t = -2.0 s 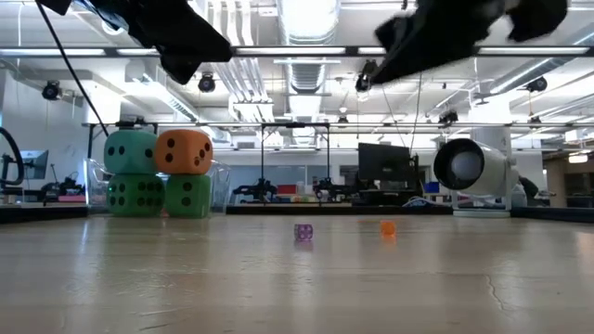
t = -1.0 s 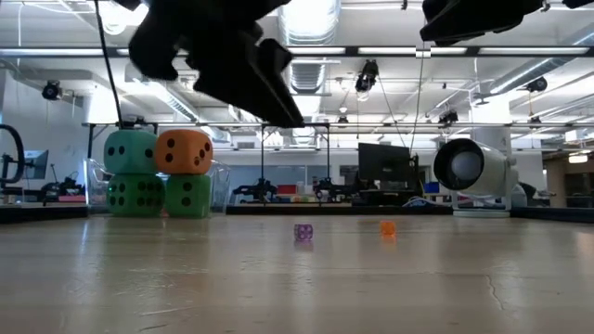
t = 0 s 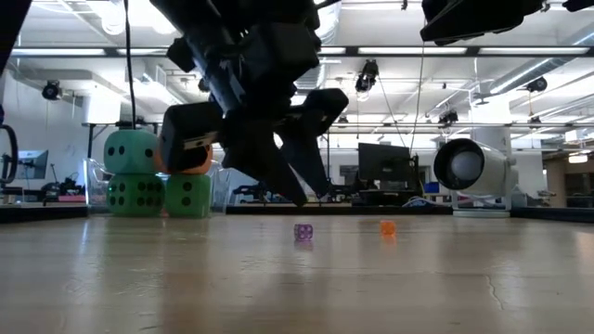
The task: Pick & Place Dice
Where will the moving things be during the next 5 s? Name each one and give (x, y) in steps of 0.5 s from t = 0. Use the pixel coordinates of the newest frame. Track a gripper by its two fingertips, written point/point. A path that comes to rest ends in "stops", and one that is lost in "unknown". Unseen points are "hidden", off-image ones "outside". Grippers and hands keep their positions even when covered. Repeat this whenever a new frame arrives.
small purple die: (303, 232) (302, 231) (300, 231) (300, 230) (300, 229) (300, 229) (301, 229) (302, 229) (303, 214) (278, 112) hidden
robot's left gripper: (325, 192)/(304, 201) (329, 208)/(306, 218) (321, 215)/(297, 223) (313, 217)/(292, 222) (313, 217)/(293, 221) (314, 219)/(296, 222) (307, 232)/(290, 235) (310, 230)/(295, 234) (307, 217)/(301, 218) (282, 118)/(279, 118) (232, 106)/(234, 106)

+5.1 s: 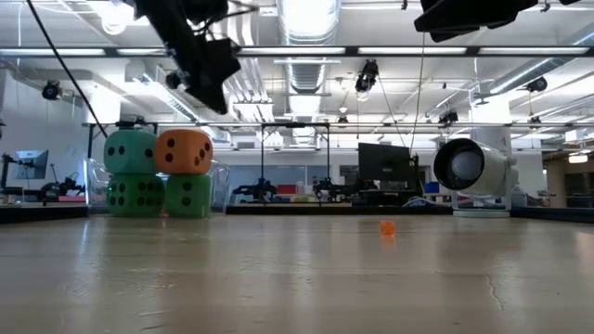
robot's left gripper: (223, 112)/(226, 112) (193, 128)/(197, 128) (186, 130)/(195, 131) (187, 130)/(194, 131) (182, 132)/(192, 133) (182, 135)/(198, 134) (181, 137)/(196, 136) (185, 130)/(199, 128) (188, 129)/(196, 129) (185, 129)/(194, 129) (181, 129)/(192, 129)
robot's right gripper: (420, 26)/(420, 26) (420, 27)/(420, 27) (409, 36)/(409, 36) stops

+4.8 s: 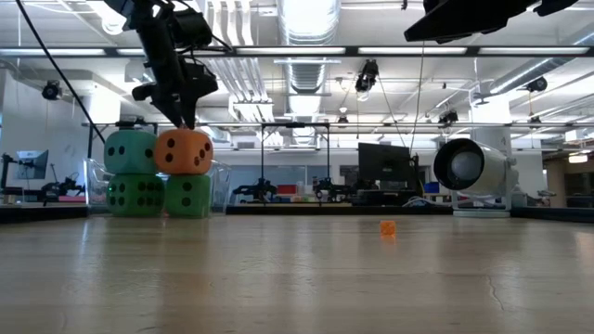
small orange die: (388, 228) (388, 228) (388, 228) (388, 228) (388, 228) (388, 228) (388, 228) (382, 228) (364, 226) (343, 225) (338, 223)
robot's left gripper: (182, 129)/(192, 129) (168, 133)/(179, 134) (164, 134)/(173, 136) (184, 112)/(193, 112) (232, 83)/(237, 79) (262, 64)/(263, 55) stops
robot's right gripper: (409, 37)/(409, 37) (411, 42)/(411, 42) (411, 44)/(411, 44) (411, 42)/(411, 42) (417, 47)/(417, 47) (440, 94)/(440, 94) (418, 183)/(418, 183) (409, 224)/(409, 224) (371, 223)/(371, 223) (348, 225)/(348, 225) (356, 202)/(356, 202)

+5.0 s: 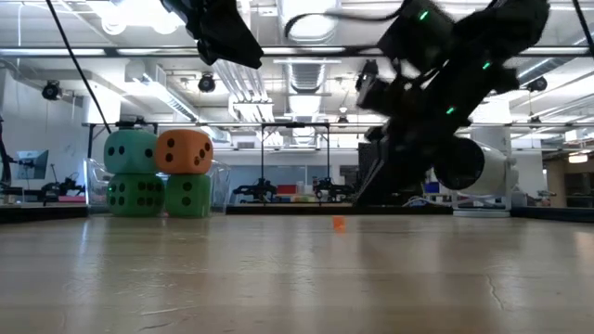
robot's left gripper: (261, 65)/(262, 55) (277, 91)/(279, 84) (308, 127)/(313, 122) (339, 166)/(347, 164) (335, 209)/(344, 209) (333, 210)/(343, 211) (337, 227)/(347, 228) (336, 230)/(343, 232) (334, 224)/(336, 224) (304, 124)/(306, 123) (275, 77)/(278, 75)
robot's right gripper: (356, 202)/(356, 202) (408, 110)/(408, 110) (432, 63)/(432, 63) (434, 63)/(434, 63) (434, 62)/(434, 62) (434, 61)/(434, 61) (434, 64)/(434, 64) stops

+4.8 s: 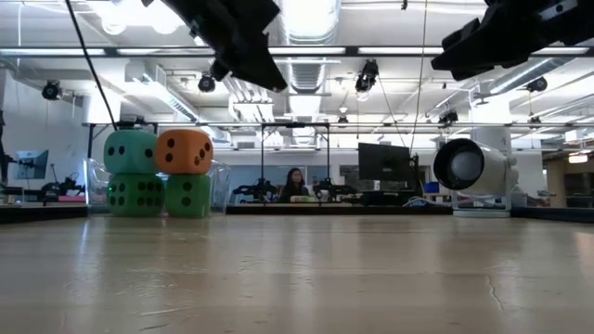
small orange die: hidden hidden hidden hidden (184, 113) (184, 114) (181, 116) (174, 125) (176, 127) hidden hidden
robot's left gripper: (284, 87)/(286, 86) (264, 75)/(267, 73) (229, 78)/(232, 77) (194, 111)/(197, 111) (186, 115)/(193, 115) (183, 115)/(195, 115) (185, 116)/(190, 116) (176, 125)/(192, 124) (176, 134)/(192, 133) (187, 136)/(201, 134) (190, 126)/(202, 125)

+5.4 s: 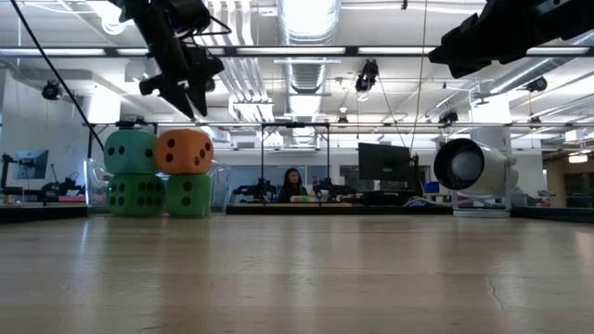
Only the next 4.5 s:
robot's left gripper: (194, 118)/(206, 116) (190, 119)/(197, 117) (181, 129)/(186, 127) (191, 127)/(195, 126) (188, 127)/(192, 126) (192, 127)/(197, 126) (195, 129)/(200, 128) (191, 127)/(196, 128) (196, 114)/(201, 114) (197, 68)/(198, 68)
robot's right gripper: (432, 57)/(432, 57) (432, 58)/(432, 58) (432, 58)/(432, 58) (432, 58)/(432, 58) (432, 58)/(432, 58) (432, 58)/(432, 58) (432, 58)/(432, 58) (432, 58)/(432, 58) (432, 53)/(432, 53) (448, 13)/(448, 13)

